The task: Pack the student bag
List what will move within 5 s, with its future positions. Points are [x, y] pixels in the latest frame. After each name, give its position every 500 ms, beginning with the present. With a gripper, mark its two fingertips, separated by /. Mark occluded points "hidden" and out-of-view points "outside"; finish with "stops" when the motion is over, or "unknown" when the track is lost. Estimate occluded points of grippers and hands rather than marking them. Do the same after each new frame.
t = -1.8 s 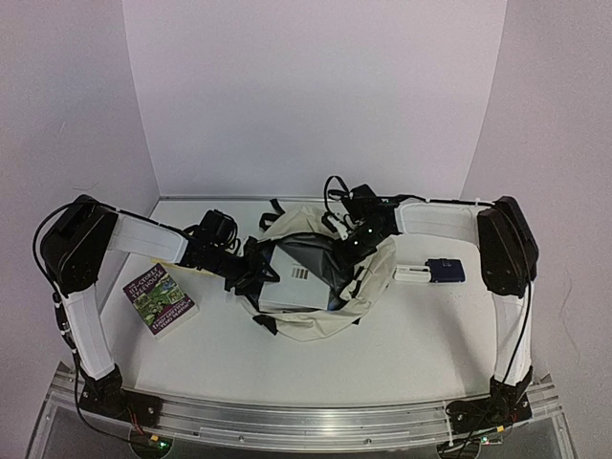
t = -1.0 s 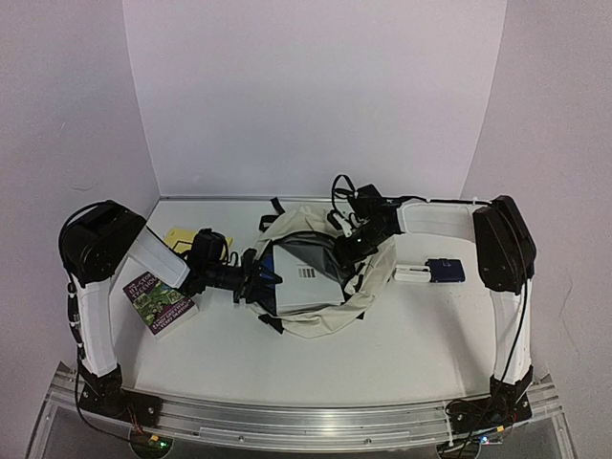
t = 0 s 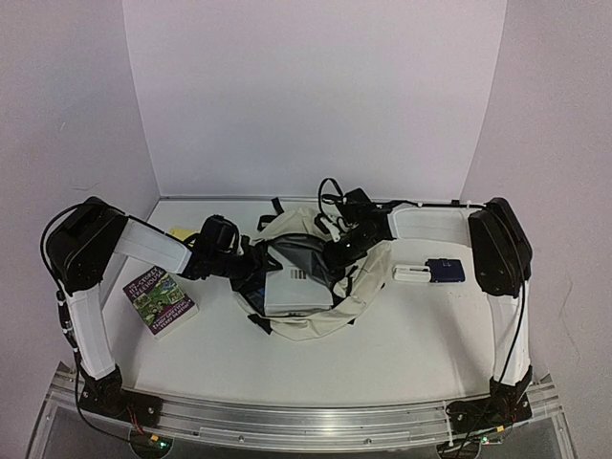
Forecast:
light grey book: [297, 281] [302, 280] [313, 282] [317, 284] [321, 286] [323, 281] [324, 274] [326, 264] [321, 256] stops
blue book: [297, 286] [298, 286] [302, 288] [303, 290] [306, 295] [307, 295] [308, 295] [306, 288] [301, 280] stops
robot's left gripper: [267, 283]/[281, 267] [272, 279]/[279, 271] [284, 286]/[290, 272] [287, 283]/[291, 275] [290, 290]/[304, 281] [298, 321]/[312, 320] [286, 294]/[300, 290] [288, 270]/[302, 264] [274, 249]/[294, 242] [216, 263]/[243, 248] [157, 304]/[186, 279]
robot's right gripper: [318, 273]/[318, 273] [314, 277]/[314, 277] [310, 274]/[310, 274] [304, 277]/[304, 277] [304, 252]/[304, 252] [304, 243]/[304, 243] [309, 226]/[309, 226] [306, 225]/[306, 225] [314, 204]/[314, 204] [335, 235]/[340, 233] [327, 233]/[351, 224]

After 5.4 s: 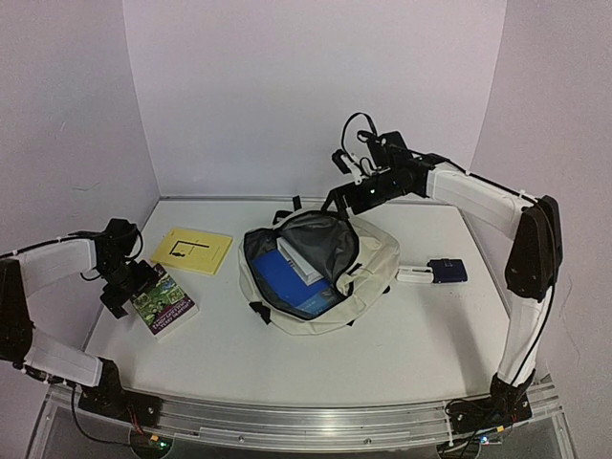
cream backpack: [317, 270] [317, 270] [317, 270] [318, 265] [322, 248] [327, 232] stops
light grey book: [318, 253] [318, 253] [318, 253] [320, 249] [324, 234] [328, 219] stops
blue book: [299, 278] [299, 278] [299, 278] [301, 274] [309, 256] [316, 238] stops
purple Treehouse book: [161, 300] [167, 305] [195, 322] [231, 340] [242, 342] [253, 344] [253, 343] [282, 325] [294, 315] [291, 297] [285, 272]
robot's left gripper: [126, 311]/[152, 285] [129, 278]/[153, 257] [164, 296]/[187, 276] [190, 325]/[212, 306] [194, 324]/[215, 305] [213, 330]/[233, 309] [215, 331]/[234, 311] [244, 327]/[261, 312] [256, 320]/[271, 305] [249, 323]/[270, 303] [252, 309]/[268, 291]
robot's right gripper: [317, 216]/[339, 206] [292, 274]/[306, 261] [296, 325]/[304, 313] [302, 356]/[310, 348] [305, 313]/[315, 306] [322, 337]/[332, 325] [298, 368]/[303, 357] [315, 310]/[323, 308] [322, 314]/[324, 315] [318, 300]/[319, 301] [315, 265]/[315, 266]

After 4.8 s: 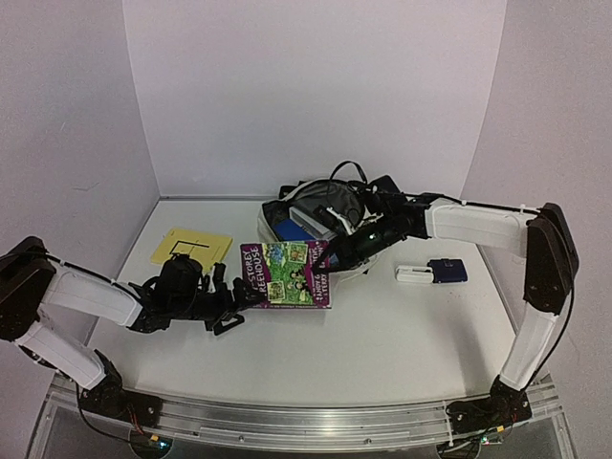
cream backpack: [327, 230] [327, 230] [327, 230] [327, 230] [327, 230] [327, 231] [327, 231] [315, 241] [302, 252] stops
light grey book: [328, 218] [328, 218] [328, 218] [328, 218] [328, 218] [328, 218] [328, 218] [314, 227] [298, 236] [297, 240] [297, 242]
blue book: [317, 237] [317, 237] [317, 237] [317, 237] [317, 237] [317, 238] [317, 238] [302, 248] [286, 260] stops
purple Treehouse book: [286, 275] [284, 269] [282, 262] [278, 264] [274, 272] [268, 271] [260, 267] [264, 267] [273, 261] [285, 242] [291, 232]
robot's left gripper: [243, 319]/[264, 299] [261, 294]/[273, 280] [260, 281]/[267, 271] [257, 281]/[259, 271] [250, 281]/[250, 271] [247, 274]/[249, 270] [239, 272]/[240, 268] [230, 274]/[232, 270] [254, 265]/[257, 261] [252, 257]/[253, 252] [284, 235]/[288, 227]
robot's right gripper: [313, 274]/[314, 274] [315, 265]/[315, 265] [318, 260]/[317, 261] [319, 263]/[319, 264] [318, 271]/[317, 272] [309, 241]/[322, 238] [314, 233]/[330, 221] [321, 229]/[321, 229] [297, 226]/[297, 226] [297, 229]/[297, 229] [295, 231]/[295, 231]

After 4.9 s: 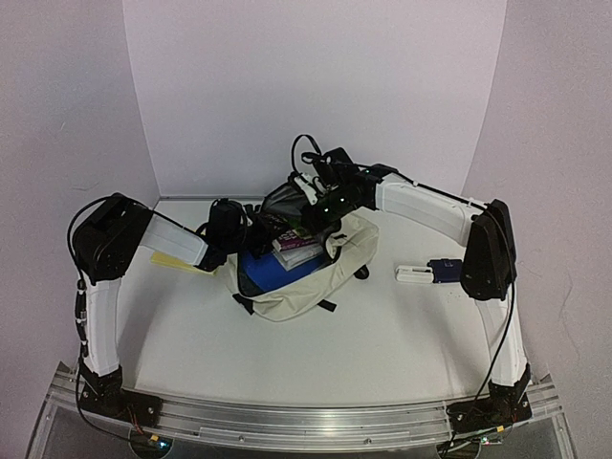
cream backpack: [302, 255] [301, 256] [303, 257] [308, 251] [327, 240] stops
light grey book: [297, 242] [295, 245] [296, 246] [304, 240] [320, 232] stops
blue book: [285, 263] [284, 265] [285, 264] [291, 259] [316, 250] stops
purple Treehouse book: [292, 229] [290, 243] [290, 245] [305, 231] [324, 220] stops
yellow book: [192, 251] [192, 251] [192, 251] [192, 251] [192, 251] [192, 250] [195, 249] [197, 253] [197, 253] [198, 255] [225, 273]
robot's left gripper: [284, 232]/[287, 226] [270, 258]/[281, 244] [272, 270]/[279, 262] [283, 250]/[303, 234] [188, 228]/[211, 208] [179, 219]/[205, 208] [170, 236]/[195, 231] [201, 282]/[230, 281] [179, 220]/[207, 210] [182, 229]/[208, 221] [185, 263]/[211, 256]
robot's right gripper: [295, 231]/[295, 231] [294, 231]/[294, 231] [297, 235]/[297, 235] [312, 223]/[312, 223] [331, 214]/[348, 208] [329, 220]/[349, 215] [324, 237]/[343, 231] [314, 277]/[328, 269] [317, 300]/[328, 288] [322, 299]/[332, 284] [317, 309]/[327, 295]

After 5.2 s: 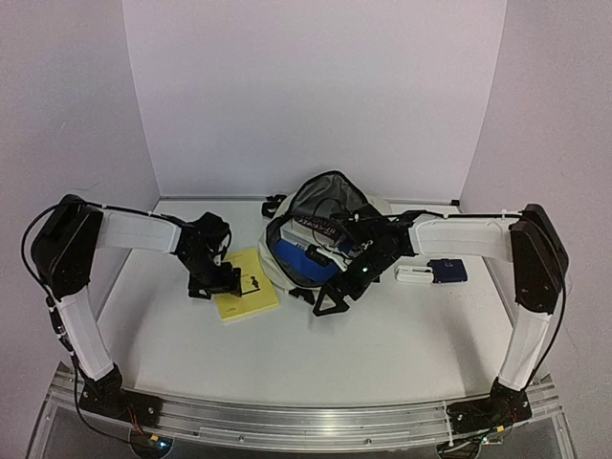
yellow book: [242, 284] [244, 290] [245, 292] [294, 344] [299, 351] [292, 344] [273, 333] [275, 334] [282, 335] [284, 310] [289, 300]
robot's left gripper: [209, 294]/[238, 291] [197, 249]/[227, 239] [209, 271]/[235, 266] [250, 314]/[273, 310] [244, 310]/[273, 307] [227, 319]/[255, 315] [220, 318]/[249, 311] [210, 340]/[235, 329] [234, 336]/[253, 327] [231, 323]/[252, 318] [257, 280]/[280, 273]
robot's right gripper: [314, 316]/[326, 303] [313, 322]/[327, 310] [323, 336]/[334, 326] [333, 335]/[345, 332] [341, 368]/[344, 354] [333, 390]/[334, 373] [336, 330]/[347, 316] [322, 335]/[333, 327] [313, 337]/[321, 332] [315, 314]/[321, 308] [319, 273]/[331, 265]

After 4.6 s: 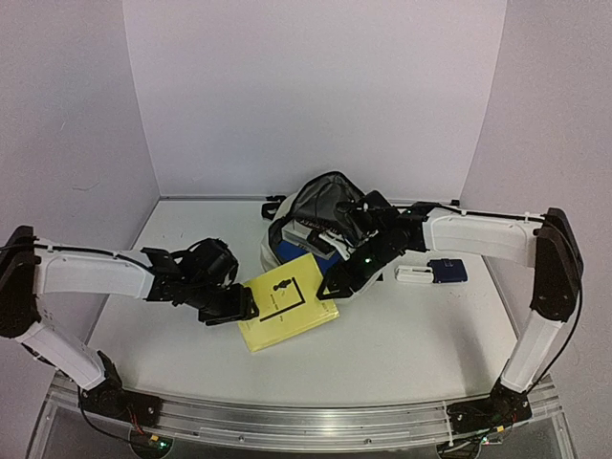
cream backpack: [328, 239] [328, 240] [328, 240] [328, 241] [329, 241] [329, 241] [329, 242] [325, 247] [308, 263] stops
light grey book: [321, 233] [321, 234] [321, 234] [321, 234] [322, 234] [322, 234] [322, 235] [318, 239] [301, 257] stops
blue book: [318, 251] [318, 251] [318, 252] [318, 252] [320, 253] [320, 253] [320, 253] [317, 259] [299, 280] stops
purple Treehouse book: [324, 223] [324, 223] [324, 223] [324, 224] [324, 224] [324, 224] [324, 225] [321, 228] [305, 243] hidden hidden
yellow book: [285, 302] [290, 300] [296, 297] [301, 295] [307, 293] [298, 290] [282, 288] [281, 283] [288, 271] [285, 257] [298, 249]
robot's left gripper: [235, 318]/[258, 314] [260, 277]/[283, 268] [242, 309]/[264, 296] [256, 310]/[271, 296] [272, 301]/[274, 298] [263, 285]/[264, 282] [246, 282]/[247, 280] [242, 281]/[244, 278] [251, 270]/[252, 268] [246, 257]/[248, 254] [277, 249]/[280, 244]
robot's right gripper: [315, 304]/[321, 297] [318, 274]/[329, 267] [322, 273]/[331, 267] [326, 275]/[332, 271] [331, 275]/[339, 269] [323, 243]/[339, 229] [325, 238]/[338, 224] [323, 232]/[323, 232] [304, 240]/[304, 240] [303, 238]/[303, 238] [296, 234]/[296, 234]

